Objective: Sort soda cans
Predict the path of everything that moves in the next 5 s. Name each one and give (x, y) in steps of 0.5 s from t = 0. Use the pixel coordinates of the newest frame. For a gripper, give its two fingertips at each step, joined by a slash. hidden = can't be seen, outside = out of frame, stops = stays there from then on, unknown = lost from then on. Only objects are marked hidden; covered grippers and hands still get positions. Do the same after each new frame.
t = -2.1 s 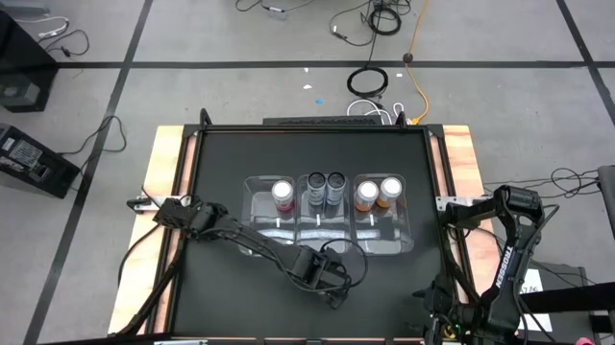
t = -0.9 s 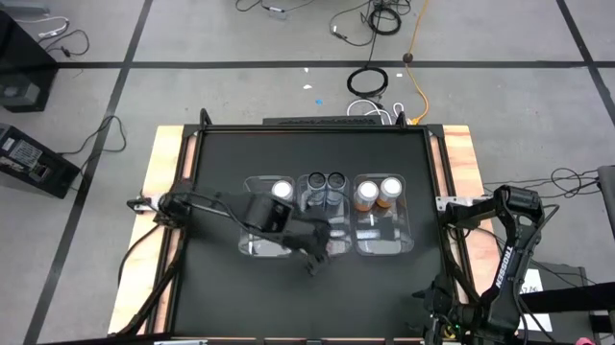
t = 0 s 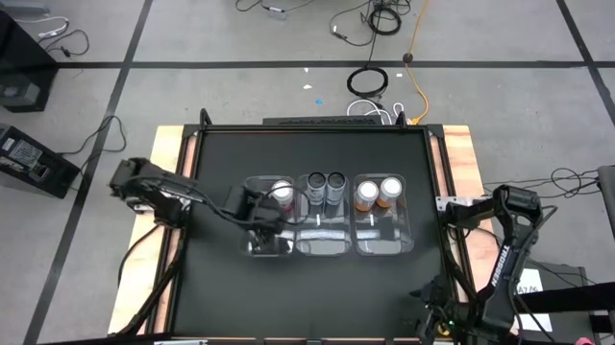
robot's left gripper: (256, 217)/(264, 236) (252, 198)/(259, 215) (257, 187)/(264, 203) (259, 186)/(266, 202) (257, 184)/(265, 203) (253, 179)/(263, 199) (240, 177)/(249, 197) (224, 173)/(227, 197) (231, 181)/(228, 207) (245, 205)/(236, 229) (242, 202)/(234, 227)
robot's right gripper: (401, 320)/(411, 296) (383, 304)/(397, 285) (372, 296)/(388, 279) (368, 291)/(385, 275) (368, 291)/(384, 275) (369, 293)/(384, 274) (368, 293)/(384, 275) (348, 259)/(366, 242) (338, 222)/(349, 195) (365, 219)/(367, 192) (383, 214)/(383, 189)

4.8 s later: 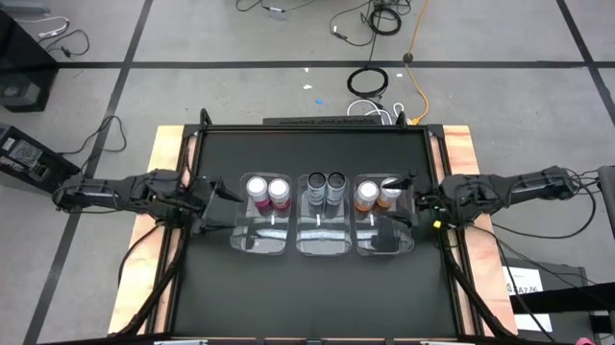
robot's right gripper: (381, 214)/(381, 189) (383, 214)/(383, 188) (383, 214)/(383, 189) (384, 213)/(384, 187) (387, 226)/(382, 200) (387, 217)/(385, 192) stops

